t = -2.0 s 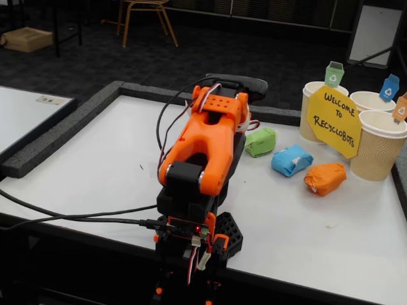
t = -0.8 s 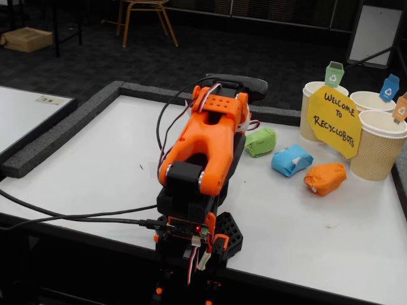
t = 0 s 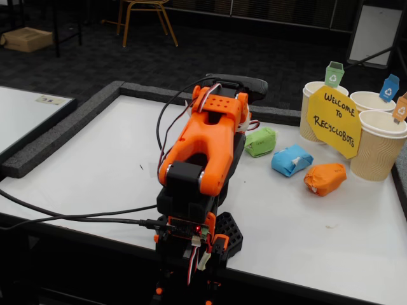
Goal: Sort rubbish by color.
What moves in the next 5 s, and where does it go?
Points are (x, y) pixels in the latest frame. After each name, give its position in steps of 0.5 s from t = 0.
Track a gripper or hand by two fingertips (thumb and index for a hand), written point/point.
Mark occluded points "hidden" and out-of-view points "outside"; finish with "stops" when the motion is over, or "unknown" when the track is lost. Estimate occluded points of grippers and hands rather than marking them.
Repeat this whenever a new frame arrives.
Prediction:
gripper: (231, 159)/(231, 159) (231, 159)/(231, 159) (230, 158)/(230, 158) (230, 158)/(230, 158) (228, 158)/(228, 158) (236, 150)/(238, 147) (277, 105)/(279, 100) (292, 96)/(294, 90) (296, 84)/(298, 77) (279, 78)/(280, 71) (285, 79)/(287, 72)

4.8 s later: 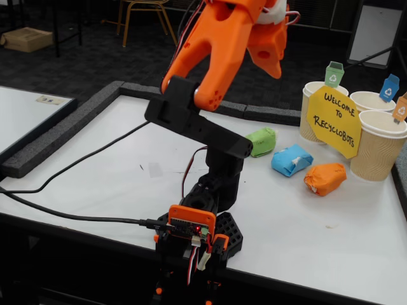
orange paper wad: (325, 179) (325, 179) (325, 179) (325, 179) (325, 179) (325, 179) (329, 178) (328, 174) (326, 173) (320, 170) (317, 169)
gripper: (280, 78)/(281, 71) (296, 67)/(298, 59) (308, 53)/(310, 44) (319, 94)/(321, 87) (328, 142)/(325, 137) (346, 166)/(338, 159) (342, 185)/(334, 178) (336, 187)/(324, 176) (344, 180)/(331, 170) (344, 178)/(332, 167) (342, 171)/(329, 162)

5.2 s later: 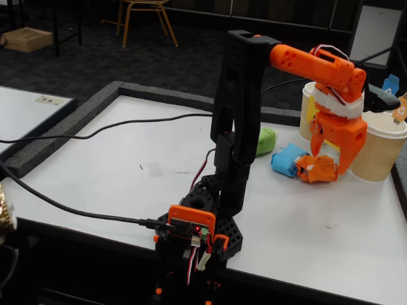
orange paper wad: (317, 169) (314, 175) (310, 181) (316, 153) (323, 115) (330, 78) (323, 63) (317, 36) (313, 25) (338, 41) (377, 82)
gripper: (341, 173)/(328, 164) (325, 187)/(315, 179) (314, 189)/(312, 187) (327, 158)/(325, 157) (358, 108)/(356, 106) (341, 80)/(340, 78) (325, 71)/(323, 69) (323, 40)/(322, 37) (316, 34)/(315, 32) (349, 48)/(347, 45) (381, 91)/(379, 89)

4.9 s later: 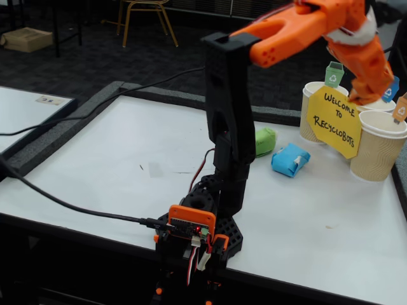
orange paper wad: (371, 84) (398, 74) (389, 109) (383, 130) hidden hidden hidden hidden hidden hidden hidden
human hand: outside (5, 39)/(24, 53) (4, 50)/(22, 64) (4, 56)/(20, 71) outside outside outside outside outside outside outside
gripper: (375, 90)/(373, 88) (404, 77)/(402, 75) outside/(405, 76) outside/(400, 75) (390, 80)/(390, 80) (323, 55)/(323, 55) (291, 65)/(291, 65) (287, 57)/(287, 57) (294, 45)/(294, 45) (289, 106)/(289, 106) (291, 131)/(291, 131)

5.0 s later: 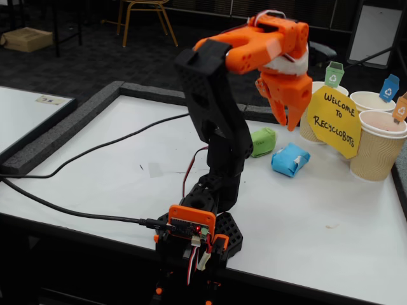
blue paper wad: (290, 159) (290, 159) (290, 159) (290, 159) (290, 159) (290, 159) (289, 159) (286, 160) (279, 163) (275, 165) (275, 165)
gripper: (291, 130)/(291, 130) (295, 137)/(295, 137) (291, 149)/(290, 149) (297, 145)/(293, 143) (308, 148)/(300, 142) (307, 150)/(296, 141) (300, 156)/(290, 149) (307, 152)/(297, 145) (304, 159)/(294, 151) (295, 161)/(286, 153) (283, 153)/(272, 145)

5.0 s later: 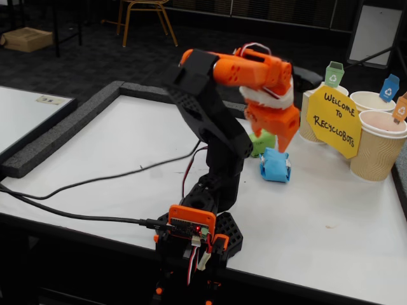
blue paper wad: (275, 165) (276, 165) (280, 169) (279, 171) (283, 174) (293, 171) (297, 170) (298, 169) (298, 168) (302, 166) (306, 163)
gripper: (282, 153)/(270, 145) (285, 160)/(273, 150) (299, 164)/(287, 154) (295, 168)/(286, 160) (299, 165)/(289, 155) (308, 151)/(298, 141) (299, 162)/(289, 152) (304, 173)/(295, 163) (306, 172)/(304, 159) (308, 175)/(307, 164) (311, 171)/(311, 169)

